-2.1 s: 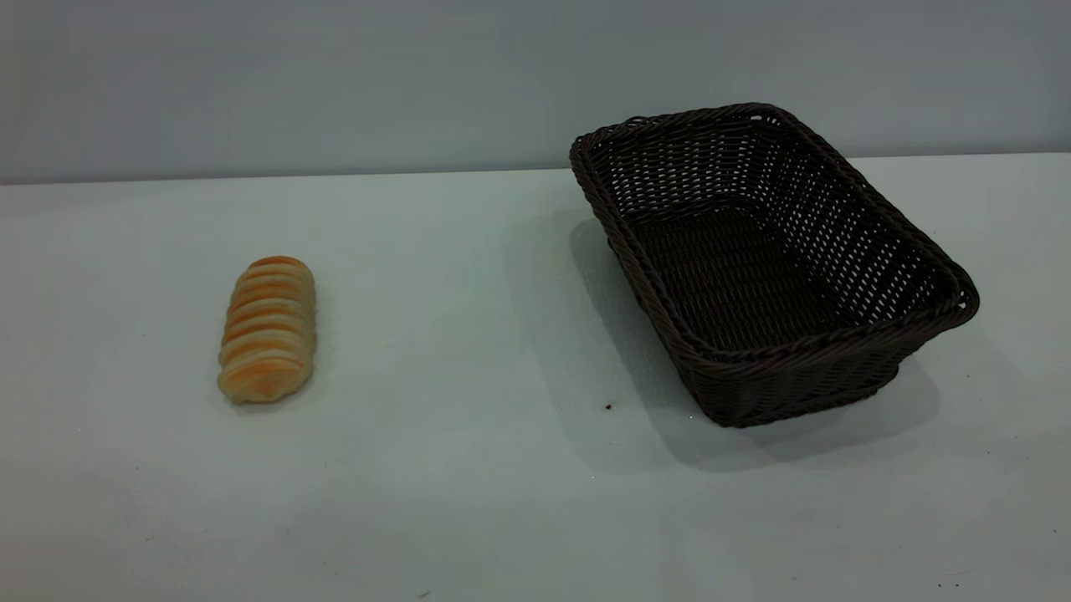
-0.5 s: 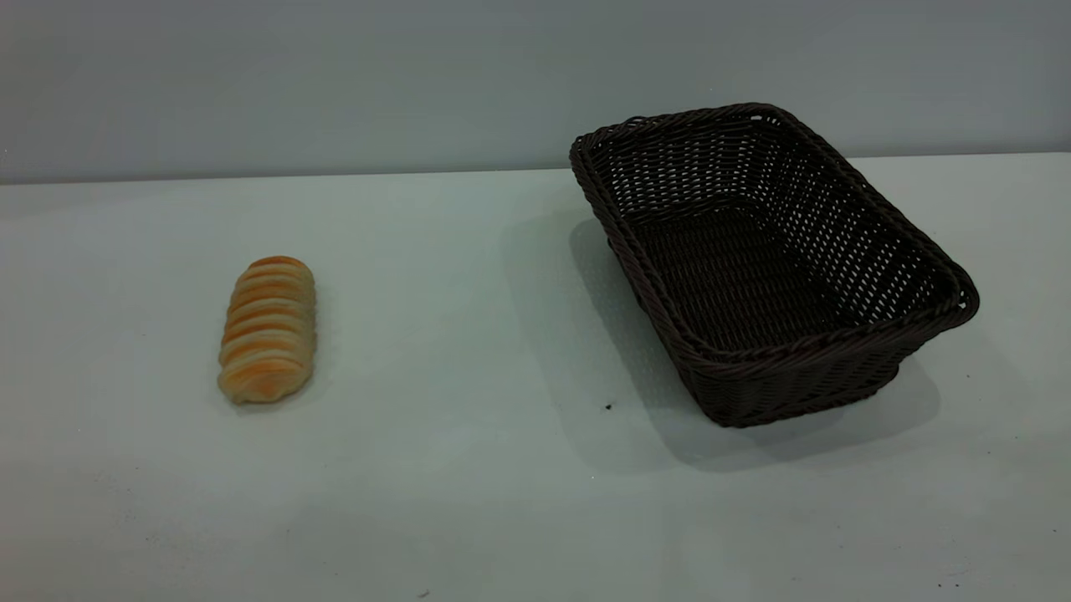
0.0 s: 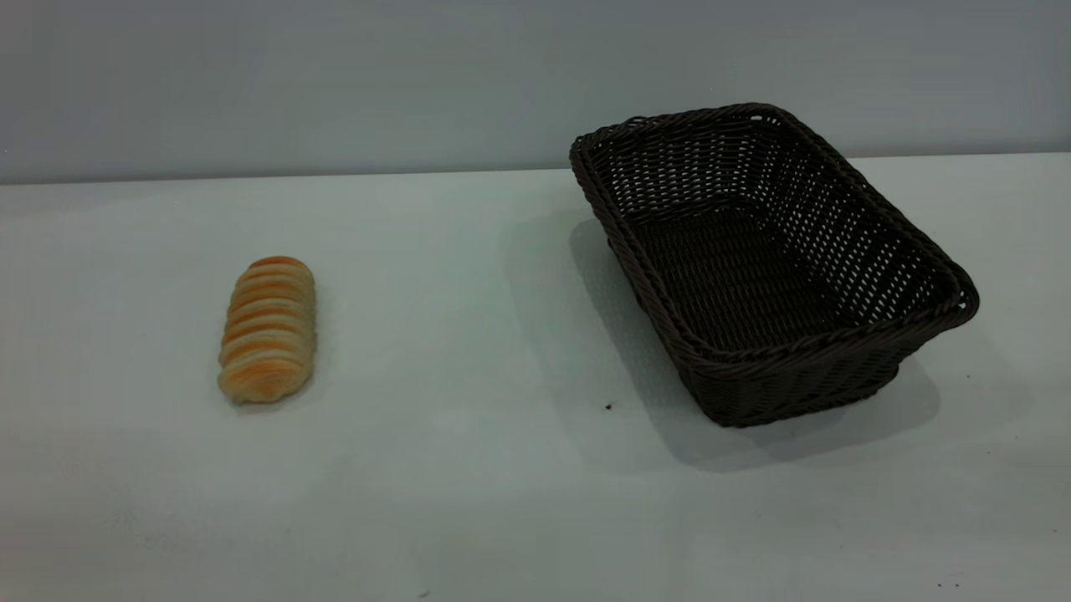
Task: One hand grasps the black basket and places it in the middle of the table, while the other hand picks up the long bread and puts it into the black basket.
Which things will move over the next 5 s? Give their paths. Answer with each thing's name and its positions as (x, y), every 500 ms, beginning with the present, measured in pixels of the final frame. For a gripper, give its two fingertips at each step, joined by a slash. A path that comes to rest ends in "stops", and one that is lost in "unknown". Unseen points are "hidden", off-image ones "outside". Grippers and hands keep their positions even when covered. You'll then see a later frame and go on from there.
black wicker basket: (771, 264) (771, 264) (771, 264) (771, 264) (771, 264) (769, 263) (768, 263) (766, 263) (746, 263) (705, 262) (645, 253)
robot's right gripper: outside outside (916, 281)/(984, 280) (829, 363)/(910, 388) (813, 301)/(883, 349) (815, 304)/(881, 355) (820, 300)/(880, 352) (826, 314)/(883, 366) (805, 343)/(850, 385) (818, 334)/(843, 353) (804, 244)/(833, 249)

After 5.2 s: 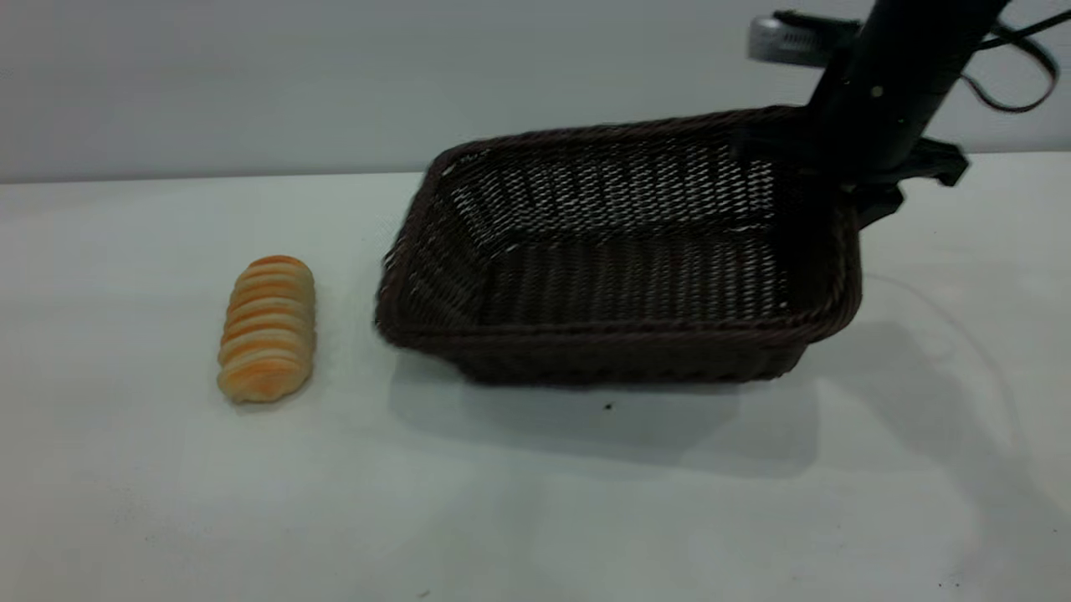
black wicker basket: (621, 249) (574, 306) (574, 314) stops
long ridged bread: (268, 329) (268, 329) (268, 329) (268, 329) (268, 329) (268, 329) (268, 329) (268, 330) (252, 316) (313, 157) (378, 215)
robot's left gripper: outside outside outside outside outside outside (107, 279)/(164, 290) (232, 315)/(270, 341) (242, 329)/(247, 332) (295, 155)/(300, 156) (454, 214)/(462, 216)
robot's right gripper: (775, 250)/(802, 251) (723, 294)/(745, 296) (724, 275)/(768, 280) (817, 184)/(874, 196) (1047, 126)/outside outside outside outside stops

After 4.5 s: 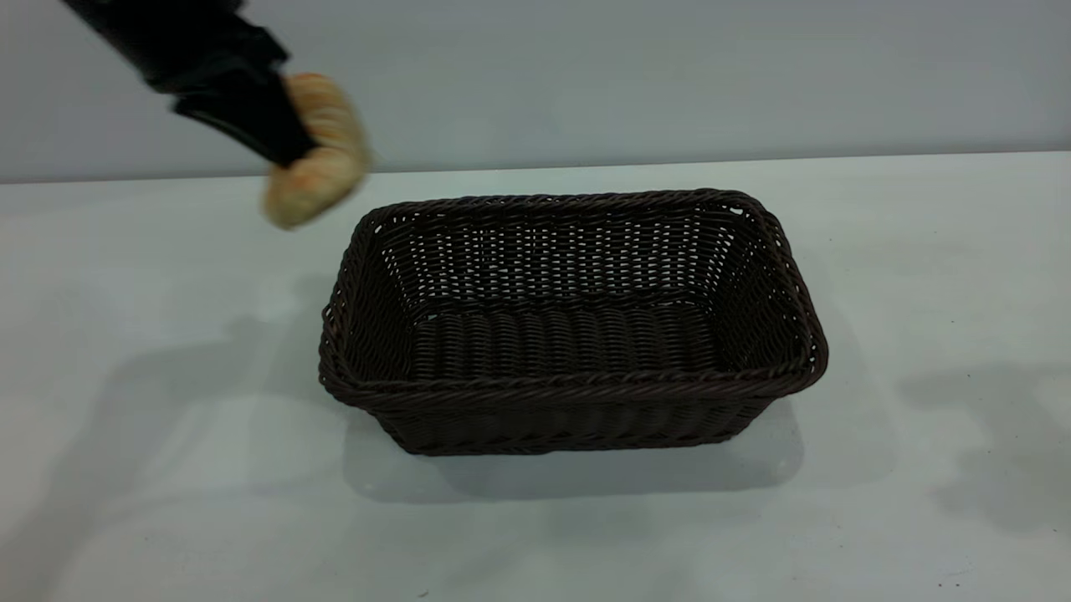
long ridged bread: (316, 150) (381, 218) (445, 285) (497, 339) stops
robot's left gripper: (304, 156)/(308, 157) (456, 216)/(465, 217) (334, 110)/(380, 117) outside outside outside outside outside outside outside outside

